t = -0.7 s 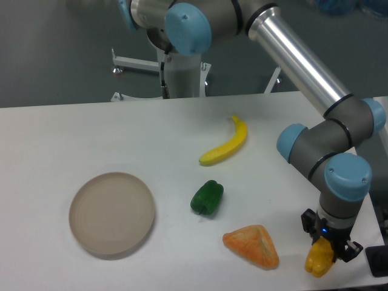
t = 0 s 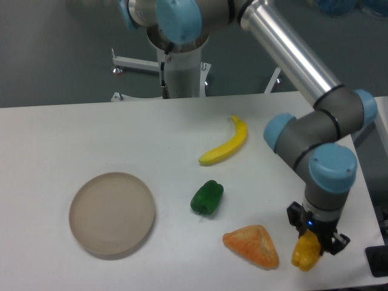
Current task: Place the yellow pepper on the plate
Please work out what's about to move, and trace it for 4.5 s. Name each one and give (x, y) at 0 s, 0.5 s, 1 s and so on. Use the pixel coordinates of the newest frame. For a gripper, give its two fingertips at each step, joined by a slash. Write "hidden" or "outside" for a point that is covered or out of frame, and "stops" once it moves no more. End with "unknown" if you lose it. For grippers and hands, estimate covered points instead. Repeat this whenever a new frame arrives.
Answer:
yellow pepper: (307, 250) (239, 227) (170, 203) (132, 196) (117, 199) (115, 202) stops
gripper: (322, 254)/(305, 242) (278, 218)/(261, 206) (183, 195)/(167, 187) (135, 188)/(121, 179) (127, 194)/(114, 185) (124, 197)/(111, 188) (124, 198)/(112, 189) (124, 198)/(111, 189) (129, 202)/(104, 184) (159, 199)/(132, 181)

